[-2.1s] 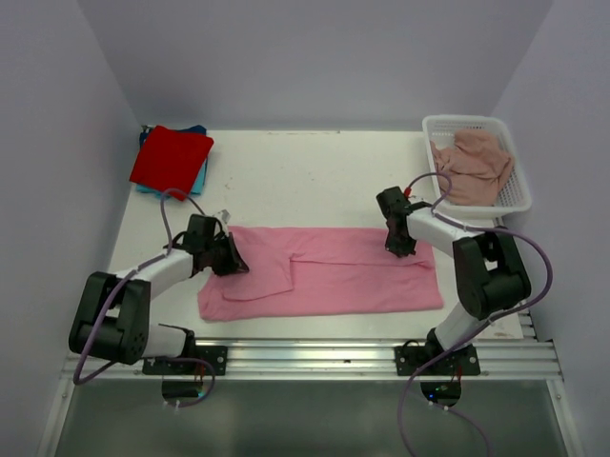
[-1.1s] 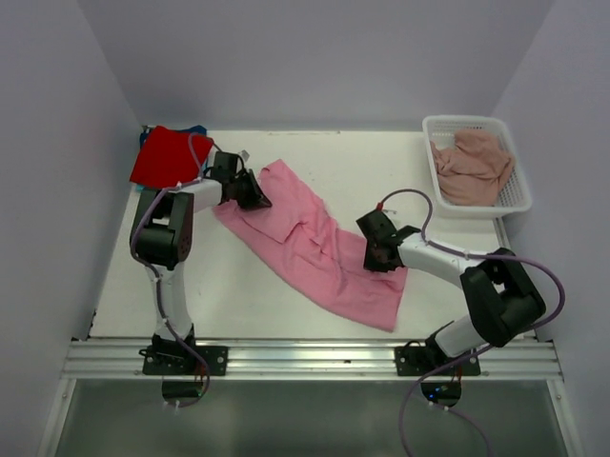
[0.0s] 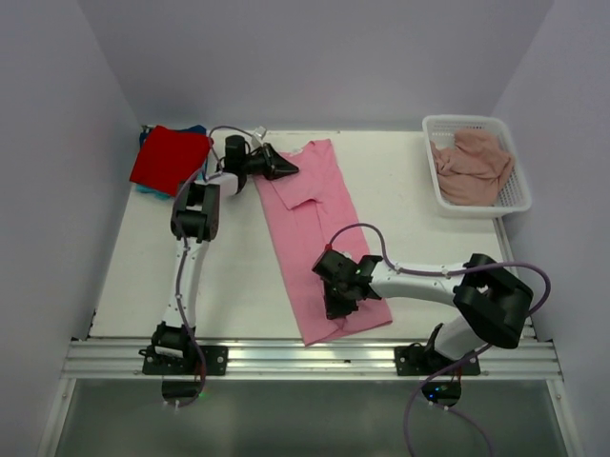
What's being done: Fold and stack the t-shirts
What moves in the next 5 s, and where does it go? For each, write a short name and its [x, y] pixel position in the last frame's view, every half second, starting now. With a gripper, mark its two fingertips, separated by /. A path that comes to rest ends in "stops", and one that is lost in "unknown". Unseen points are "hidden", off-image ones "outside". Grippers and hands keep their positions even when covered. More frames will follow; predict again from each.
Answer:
robot's left gripper: [298, 171]/[298, 170] [299, 160]/[300, 160] [278, 129]/[283, 131] [265, 280]/[282, 280] [272, 328]/[293, 325] [283, 334]/[302, 329] [294, 334]/[306, 330] [295, 332]/[303, 329] [296, 331]/[304, 328] [299, 329]/[300, 329] [300, 325]/[300, 325]
robot's right gripper: [328, 317]/[328, 317] [312, 312]/[312, 312] [309, 272]/[337, 268] [359, 268]/[391, 273] [363, 274]/[392, 284] [361, 290]/[381, 302] [365, 289]/[385, 301] [373, 296]/[391, 306] [373, 314]/[388, 324] [377, 318]/[383, 321] [378, 317]/[378, 317]

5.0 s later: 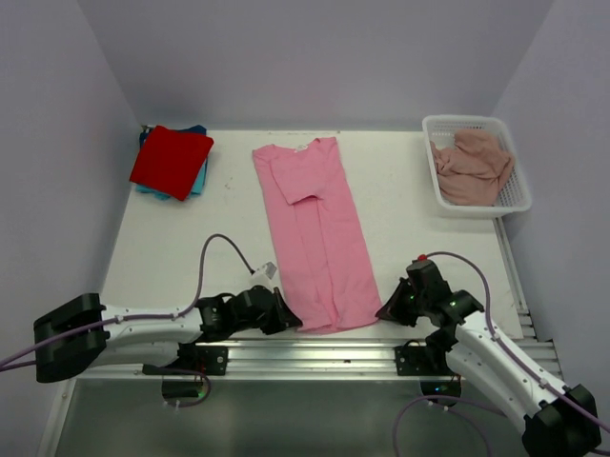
pink t-shirt: [318, 235] [312, 224] [309, 215] [308, 209] [307, 203] stops
robot's left gripper: [301, 322]/[301, 322] [291, 302]/[291, 302] [279, 271]/[279, 271] [273, 236]/[273, 236] [275, 223]/[275, 223] [237, 178]/[265, 171] [248, 227]/[273, 223] [259, 263]/[279, 261] [269, 264]/[284, 259] [258, 259]/[275, 253] [263, 253]/[278, 246]
robot's right gripper: [377, 316]/[377, 316] [366, 286]/[366, 286] [354, 252]/[354, 252] [350, 231]/[350, 231] [345, 210]/[345, 210] [339, 188]/[367, 194] [351, 198]/[380, 205] [342, 245]/[367, 252] [343, 249]/[366, 256] stops

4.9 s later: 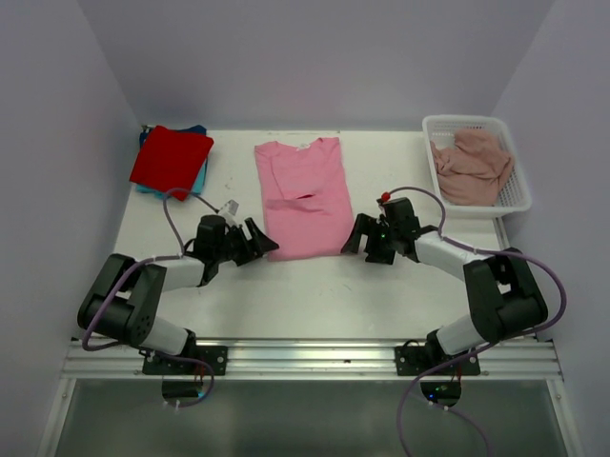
pink t-shirt: [307, 200] [307, 200] [306, 201] [304, 203] [303, 208] [301, 228] [298, 229] [296, 215] [300, 206] [297, 174] [296, 171]
robot's left gripper: [261, 254]/[277, 246] [271, 258]/[273, 257] [273, 258]/[273, 258] [271, 259]/[271, 259] [267, 265]/[267, 265] [259, 282]/[259, 282] [252, 267]/[252, 267] [249, 220]/[249, 220] [259, 187]/[259, 187] [245, 145]/[263, 136] [234, 142]/[253, 133]
robot's right gripper: [342, 251]/[365, 259] [341, 247]/[361, 254] [341, 247]/[360, 253] [347, 251]/[355, 254] [352, 259]/[352, 259] [337, 286]/[337, 286] [336, 273]/[336, 273] [337, 223]/[337, 223] [335, 179]/[335, 179] [322, 138]/[342, 141] [335, 144]/[350, 147]

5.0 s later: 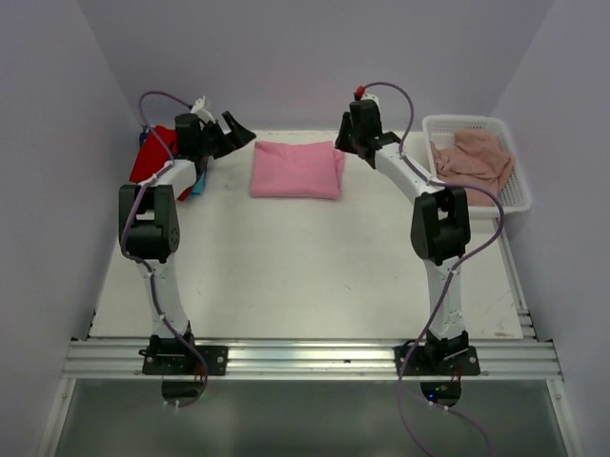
pink t-shirt: [296, 170] [297, 177] [309, 202] [338, 246] [349, 249] [348, 249] [342, 249] [322, 246] [320, 241] [279, 203] [238, 164]
robot's left gripper: [235, 144]/[254, 135] [247, 163]/[262, 153] [248, 191]/[263, 179] [249, 227]/[267, 215] [267, 235]/[287, 226] [287, 236]/[307, 230] [285, 244]/[305, 238] [288, 241]/[306, 237] [306, 238]/[308, 237] [301, 236]/[302, 236] [237, 152]/[238, 152]
robot's right gripper: [337, 143]/[343, 144] [305, 169]/[305, 169] [310, 202]/[310, 202] [345, 256]/[345, 256] [360, 238]/[360, 238] [360, 234]/[360, 234] [354, 249]/[354, 249] [330, 247]/[330, 247] [329, 246]/[329, 246] [325, 249]/[327, 249] [335, 235]/[342, 234]

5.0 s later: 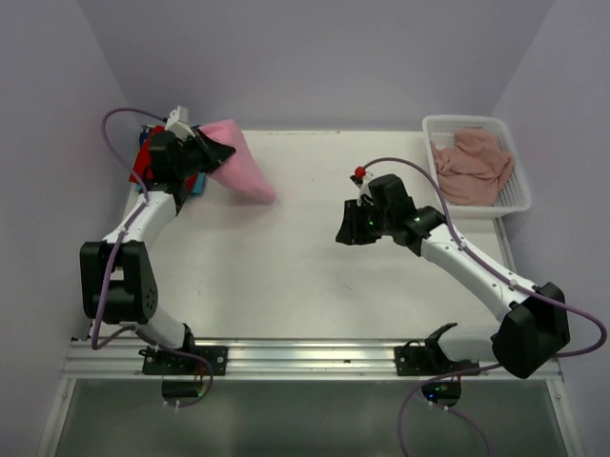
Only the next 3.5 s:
pink t-shirt: [234, 161] [172, 114] [182, 160] [173, 136] [173, 146] stops
robot's left gripper: [232, 149]/[233, 149] [161, 94]/[161, 93] [180, 176]/[180, 175] [155, 109]/[155, 108] [156, 136]/[156, 135] [161, 171]/[161, 156] [138, 162]/[145, 136] [217, 203]/[240, 200]
robot's right gripper: [337, 239]/[344, 238] [350, 257]/[354, 256] [352, 259]/[355, 258] [354, 259]/[357, 258] [358, 262]/[361, 261] [357, 262]/[363, 260] [346, 263]/[375, 257] [362, 253]/[394, 249]

